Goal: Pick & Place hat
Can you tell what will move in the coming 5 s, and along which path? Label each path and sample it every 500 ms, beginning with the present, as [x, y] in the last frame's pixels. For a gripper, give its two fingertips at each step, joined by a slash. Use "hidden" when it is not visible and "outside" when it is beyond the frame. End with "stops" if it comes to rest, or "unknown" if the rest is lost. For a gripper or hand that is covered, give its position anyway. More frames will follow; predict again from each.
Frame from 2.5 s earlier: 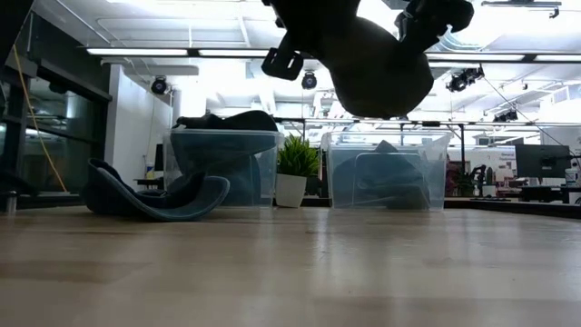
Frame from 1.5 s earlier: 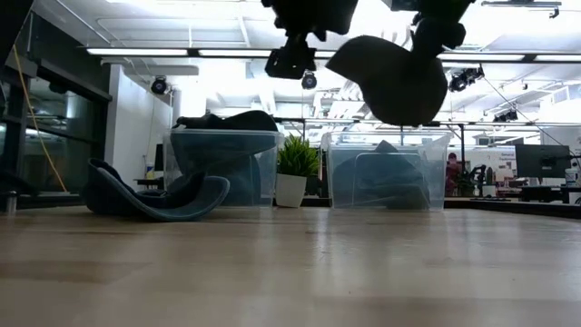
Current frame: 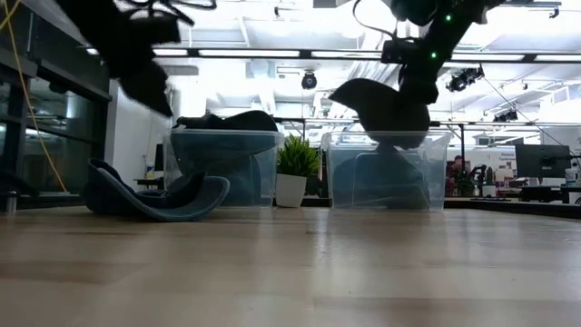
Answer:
dark baseball cap: [385, 113] [386, 129] [388, 145] [387, 152] [386, 157] stops
robot's left gripper: [166, 100]/[175, 113] [199, 114]/[211, 110] [213, 103]/[224, 91] [213, 103]/[224, 91] [214, 104]/[224, 91] [214, 104]/[224, 91] [213, 105]/[223, 92] [203, 115]/[214, 106] [160, 127]/[177, 120] [99, 156]/[125, 149] [98, 151]/[91, 152]
robot's right gripper: [393, 111]/[393, 111] [395, 133]/[395, 133] [401, 144]/[401, 141] [406, 144]/[405, 139] [408, 121]/[409, 118] [408, 119]/[408, 115] [417, 113]/[417, 108] [436, 84]/[434, 88] [438, 54]/[430, 67] [418, 72]/[407, 85] [431, 112]/[412, 118]

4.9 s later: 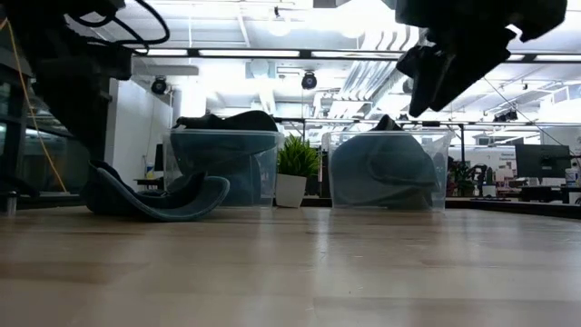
dark blue denim cap: [153, 193] [153, 193] [153, 193] [153, 193] [155, 193] [157, 193] [162, 193] [169, 193] [181, 194] [218, 181] [267, 148]
robot's left gripper: [96, 149]/[99, 148] [94, 170]/[76, 174] [115, 136]/[142, 129] [91, 155]/[129, 150] [97, 171]/[139, 161] [103, 183]/[145, 170] [112, 192]/[152, 178] [129, 184]/[146, 177] [139, 193]/[142, 192] [181, 176]/[182, 175] [232, 149]/[233, 148]
robot's right gripper: [431, 109]/[412, 116] [427, 111]/[408, 116] [433, 114]/[414, 119] [471, 122]/[450, 129] [470, 109]/[447, 116] [479, 95]/[451, 102] [446, 82]/[428, 85] [451, 82]/[432, 86] [467, 73]/[444, 80] [493, 59]/[461, 66] [509, 44]/[472, 50]

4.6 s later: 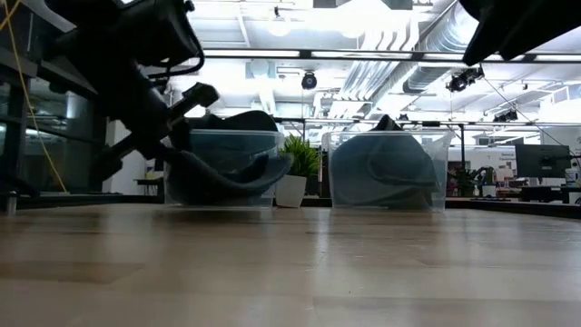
dark blue denim cap: [227, 178] [277, 141] [318, 95] [329, 42] [336, 25] [342, 19] [350, 18] [357, 15] [356, 8] stops
robot's left gripper: [190, 171]/[191, 171] [244, 141]/[245, 140] [281, 98]/[282, 97] [289, 55]/[289, 54] [289, 28]/[290, 27] [300, 15]/[301, 14] [309, 18]/[310, 17] [318, 9]/[319, 8] [321, 8]/[321, 7] [322, 9]/[323, 8] [323, 13]/[324, 12]
robot's right gripper: [502, 57]/[468, 63] [499, 46]/[464, 47] [466, 52]/[437, 37] [404, 26]/[405, 28] [406, 5]/[418, 14] [430, 83]/[440, 95] [418, 20]/[412, 38] [389, 18]/[390, 34] outside/[381, 13] outside/[380, 15] [378, 7]/[380, 17]

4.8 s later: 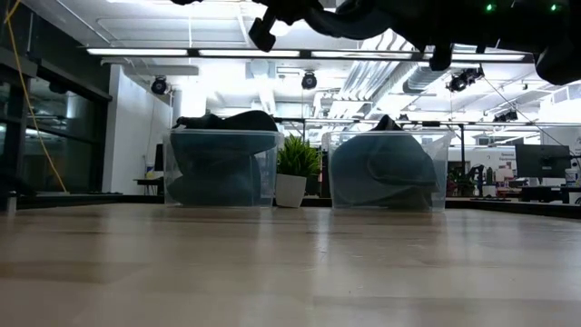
dark blue denim cap: [354, 6] [352, 7] [355, 10] [358, 14] [364, 25] [365, 44] [357, 64] [355, 64] [364, 57] [370, 54] [358, 36]
robot's left gripper: [322, 10]/[323, 9] [323, 17]/[323, 16] [328, 24]/[331, 19] [329, 22]/[333, 18] [330, 24]/[349, 5] [309, 33]/[333, 13] [270, 36]/[294, 20] [254, 51]/[278, 37] [260, 51]/[283, 32] [256, 49]/[280, 28] [246, 29]/[269, 2]
robot's right gripper: [377, 3]/[380, 15] [379, 14]/[380, 17] [377, 16]/[377, 16] [376, 26]/[376, 26] [384, 32]/[385, 32] [398, 56]/[399, 56] [394, 84]/[394, 84] [398, 79]/[398, 80] [414, 74]/[414, 74] [426, 68]/[425, 68] [427, 51]/[426, 51]

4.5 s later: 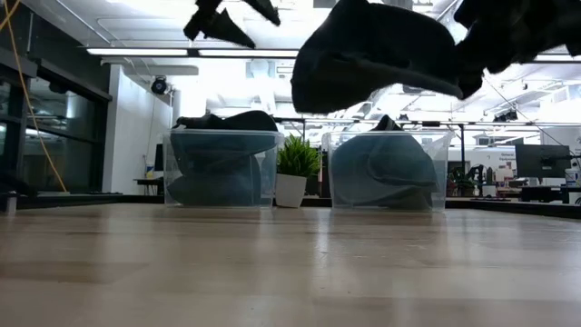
dark blue denim cap: [370, 54] [358, 36] [346, 18] [334, 0] [324, 0] [314, 0] [307, 0] [305, 0] [307, 0] [281, 55] [271, 68]
robot's left gripper: [256, 49]/[280, 28] [246, 29]/[269, 2] [243, 41]/[266, 13] [255, 47]/[272, 16] [263, 34]/outside [262, 36]/[278, 2] [280, 39]/[295, 4] [286, 32]/[292, 18] [288, 26]/[289, 25] [288, 28]/[288, 27] [280, 34]/[280, 34]
robot's right gripper: [426, 68]/[425, 68] [427, 51]/[426, 51] [418, 32]/[418, 33] [391, 14]/[391, 14] [384, 20]/[384, 20] [372, 10]/[372, 11] [355, 16]/[355, 17] [355, 7]/[355, 8] [356, 8]/[355, 12] [387, 13]/[384, 29] [446, 35]/[440, 51]

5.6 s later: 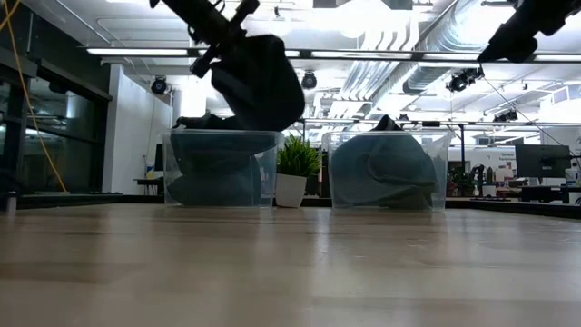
dark blue denim cap: [259, 84] [244, 96] [227, 104] [229, 106] stops
robot's left gripper: [256, 68]/[256, 68] [236, 89]/[236, 89] [216, 101]/[217, 100] [212, 108]/[228, 103] [217, 113]/[241, 105] [218, 111]/[242, 104] [219, 112]/[249, 104] [207, 117]/[238, 107] [198, 97]/[227, 82] [202, 93]/[230, 70] [186, 80]/[215, 59]
robot's right gripper: [488, 45]/[477, 61] [495, 50]/[486, 64] [492, 64]/[482, 77] stops

